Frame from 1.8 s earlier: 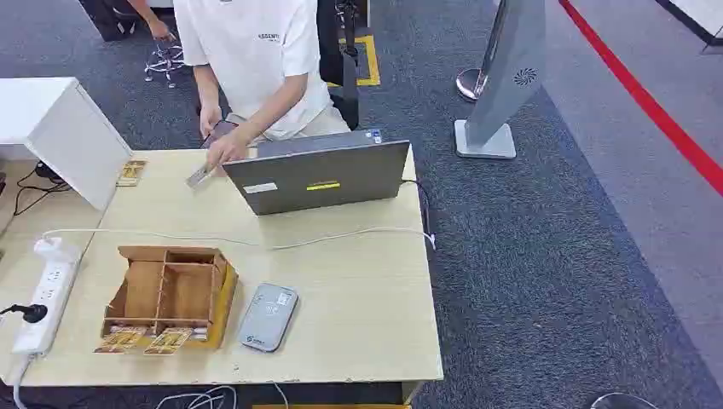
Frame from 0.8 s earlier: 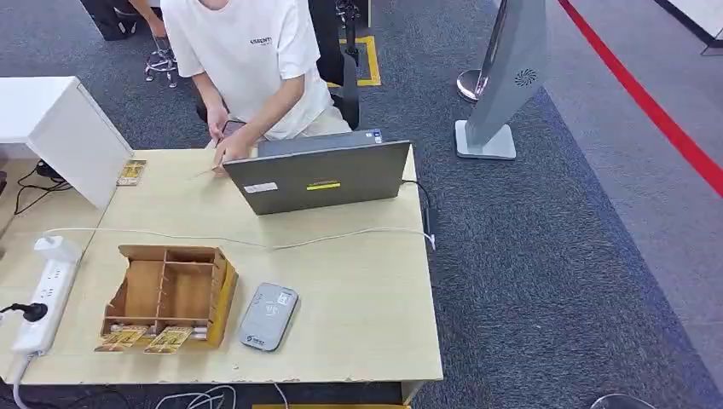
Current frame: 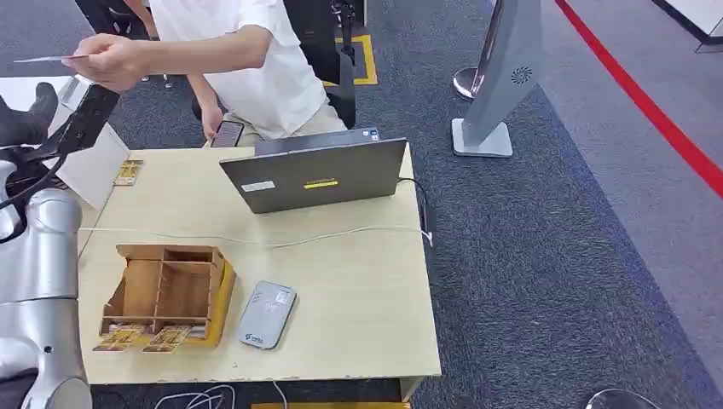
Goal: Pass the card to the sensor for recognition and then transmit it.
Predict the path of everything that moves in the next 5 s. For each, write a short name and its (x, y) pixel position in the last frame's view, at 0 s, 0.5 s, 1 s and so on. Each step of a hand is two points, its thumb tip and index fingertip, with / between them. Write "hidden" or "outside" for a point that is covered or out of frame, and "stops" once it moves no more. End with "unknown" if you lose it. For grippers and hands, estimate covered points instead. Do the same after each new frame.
white ID card: (52, 59) (59, 89) (56, 84) (85, 108) (145, 172) (191, 223) (223, 258) (241, 280) (249, 292) (257, 304) (250, 294)
robot hand: (45, 86)/(2, 75) (61, 95)/(5, 47) (55, 88)/(30, 65) (81, 116)/(72, 104) (141, 183)/(135, 171) (185, 233)/(184, 221) (215, 265)/(220, 254) (232, 285)/(239, 274) (241, 297)/(248, 287) (250, 308)/(257, 299) (244, 298)/(251, 287)
human hand on the right: (75, 54)/(63, 62) (78, 81)/(72, 87) (93, 76)/(92, 90) (162, 118)/(166, 132) (204, 151)/(209, 162) (204, 154)/(209, 165) (205, 155)/(210, 166) (206, 155)/(210, 166) (206, 155)/(211, 165) (207, 155)/(211, 165) (204, 150)/(208, 160)

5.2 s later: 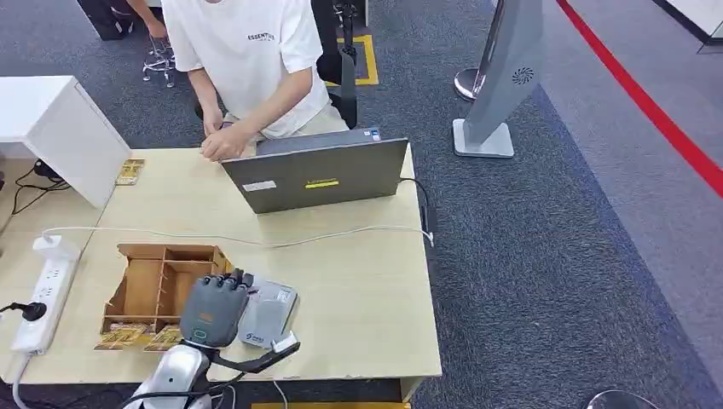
white ID card: (246, 288) (214, 227) (97, 140) (129, 153) (164, 165) (203, 174) stops
robot hand: (241, 291)/(247, 279) (206, 234)/(210, 223) (88, 150)/(88, 138) (101, 163)/(88, 120) (116, 176)/(93, 109) (152, 219)/(135, 158) (219, 354)/(236, 309) (226, 391)/(247, 341) (198, 384)/(213, 338) (177, 380)/(185, 329) (162, 376)/(162, 317)
human hand on the right: (202, 148)/(207, 157) (184, 125)/(177, 142) (113, 98)/(127, 139) (140, 122)/(148, 145) (173, 140)/(176, 149) (237, 136)/(237, 146) (318, 132)/(327, 138) (331, 133)/(338, 140) stops

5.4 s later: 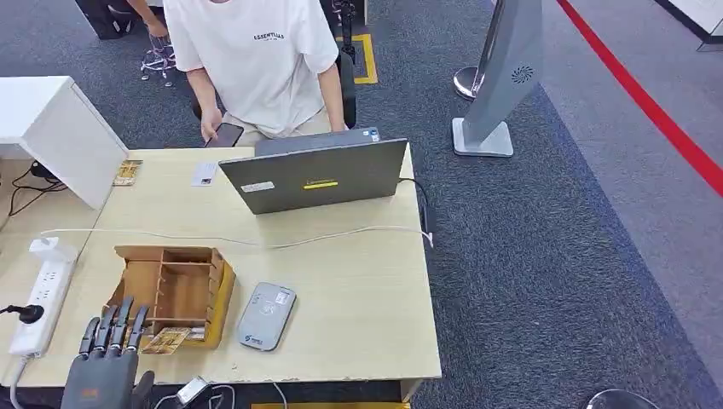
yellow printed card: (168, 340) (168, 340) (168, 340) (168, 340) (168, 341) (165, 342) (161, 339) (166, 331) (161, 259) (91, 153) (88, 147)
robot hand: (149, 373)/(143, 307) (154, 370)/(147, 304) (157, 364)/(148, 299) (157, 359)/(149, 298) (157, 354)/(153, 318) (154, 347)/(156, 334) (147, 344)/(151, 331) (149, 340)/(157, 326) (141, 269)/(150, 253) (73, 154)/(78, 141) (70, 148)/(73, 137)
human hand on the right: (332, 134)/(339, 141) (332, 134)/(339, 141) (332, 134)/(339, 141) (332, 134)/(339, 141) (332, 134)/(339, 141) (321, 130)/(327, 137) (264, 107)/(264, 118) (213, 126)/(205, 134) (183, 141)/(167, 152) (112, 115)/(99, 146) (96, 136)/(95, 153)

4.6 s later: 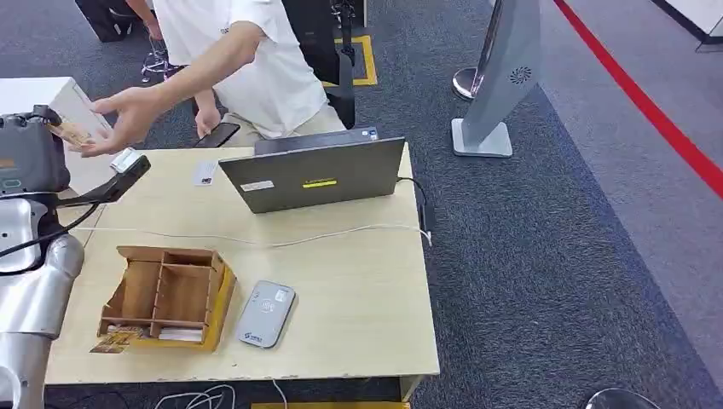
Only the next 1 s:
yellow printed card: (70, 132) (93, 150) (116, 158)
robot hand: (53, 131)/(56, 119) (75, 153)/(77, 141) (78, 165)/(64, 123)
human hand on the right: (90, 107)/(79, 143) (97, 143)/(99, 155) (120, 151)/(122, 160)

